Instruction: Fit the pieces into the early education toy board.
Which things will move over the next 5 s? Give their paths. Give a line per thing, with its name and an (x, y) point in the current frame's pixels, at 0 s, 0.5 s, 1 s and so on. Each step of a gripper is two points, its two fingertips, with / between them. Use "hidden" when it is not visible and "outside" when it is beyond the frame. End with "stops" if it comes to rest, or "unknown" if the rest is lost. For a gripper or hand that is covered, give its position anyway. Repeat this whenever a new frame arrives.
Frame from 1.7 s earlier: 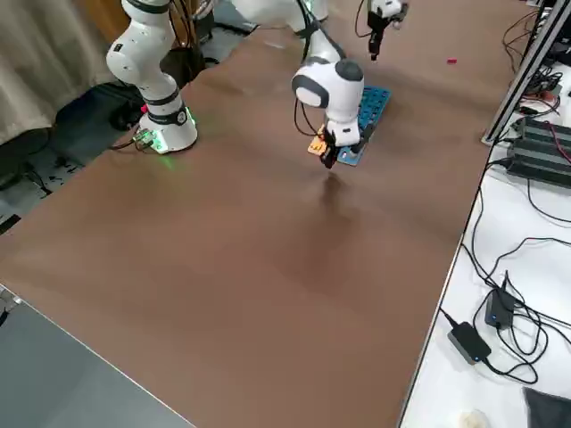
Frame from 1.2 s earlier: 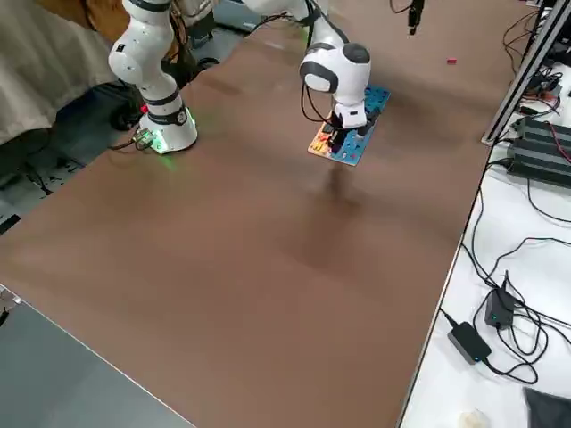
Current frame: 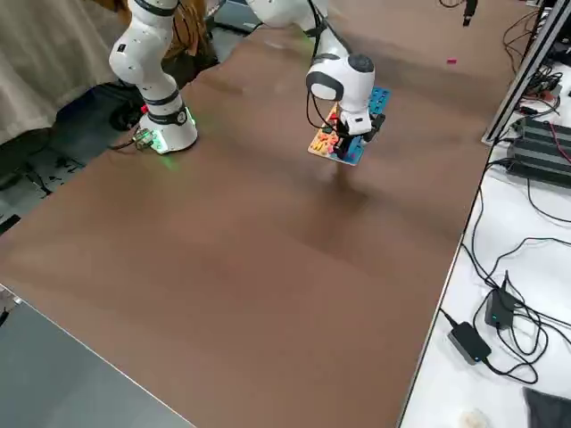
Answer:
left gripper: (340, 158)/(343, 153) (341, 157)/(343, 153) (341, 156)/(344, 152) (341, 157)/(344, 152) (341, 158)/(344, 154) (341, 158)/(344, 152) (341, 157)/(345, 150) (338, 150)/(344, 140) (329, 133)/(339, 117) (314, 112)/(327, 93) (298, 91)/(316, 68)
right gripper: (465, 26)/(469, 17) (462, 37)/(467, 28) (459, 48)/(464, 40) (457, 56)/(461, 48) (454, 60)/(458, 52) (453, 62)/(458, 54) (453, 63)/(458, 55) stops

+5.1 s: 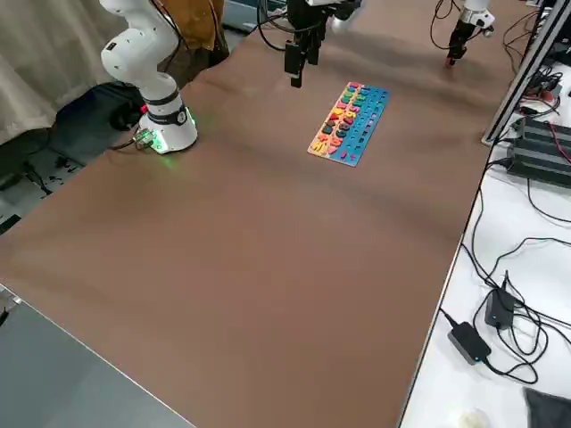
small pink bar piece: (451, 61) (451, 61) (451, 61) (451, 61) (451, 61) (451, 62) (451, 62) (451, 62) (451, 57) (451, 52) (451, 46)
left gripper: (295, 86)/(313, 63) (297, 89)/(314, 66) (298, 91)/(315, 69) (297, 93)/(314, 71) (296, 95)/(314, 72) (295, 97)/(313, 73) (296, 98)/(315, 74) stops
right gripper: (451, 65)/(455, 58) (451, 64)/(454, 59) (451, 63)/(453, 60) (451, 64)/(453, 60) (451, 64)/(453, 60) (451, 64)/(453, 61) (451, 64)/(453, 61) (451, 64)/(452, 61) (451, 60)/(452, 56) (451, 54)/(452, 50) (451, 48)/(452, 45)

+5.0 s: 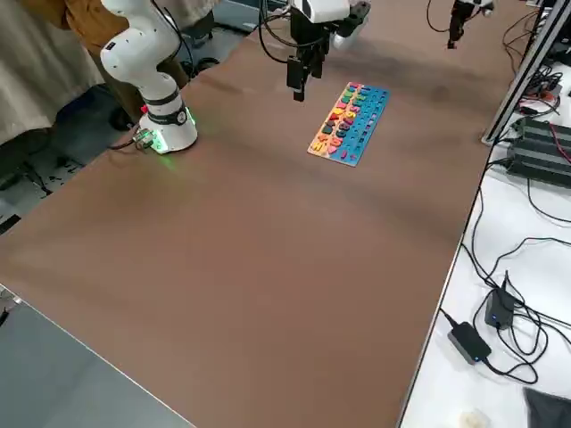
small pink bar piece: (451, 46) (421, 56) (391, 66) (378, 71) (372, 75) (374, 75) (374, 76) (371, 79) (369, 83) stops
right gripper: (451, 48)/(452, 45) (420, 58)/(422, 54) (390, 68)/(391, 64) (377, 73)/(377, 70) (370, 77)/(371, 73) (372, 77)/(373, 73) (372, 78)/(373, 74) (370, 81)/(371, 78) (368, 85)/(369, 81) stops

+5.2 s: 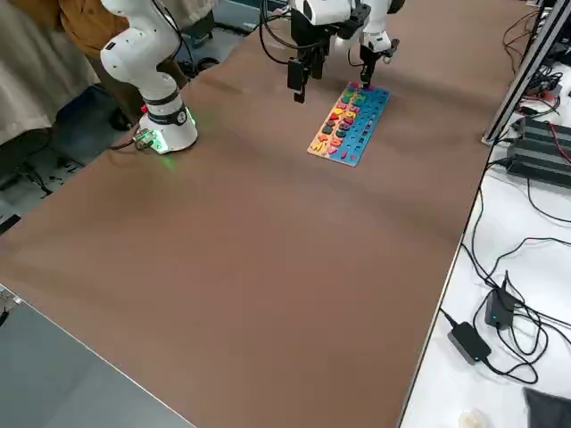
right gripper: (366, 88)/(367, 85) (365, 89)/(366, 85) (364, 89)/(365, 85) (364, 89)/(365, 86) (363, 89)/(364, 86) (363, 89)/(364, 86) (363, 89)/(363, 86) (362, 89)/(363, 86) (362, 89)/(363, 86) (368, 81)/(369, 77) (377, 69)/(379, 63)

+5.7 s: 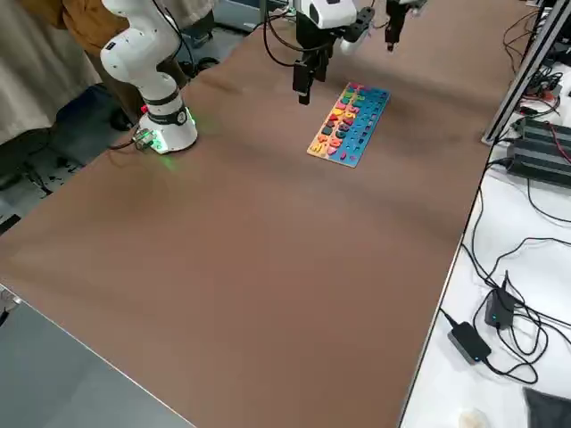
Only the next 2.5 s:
left gripper: (303, 103)/(320, 80) (311, 108)/(327, 84) (319, 112)/(333, 88) (321, 112)/(334, 88) (318, 108)/(331, 84) (316, 104)/(329, 80)

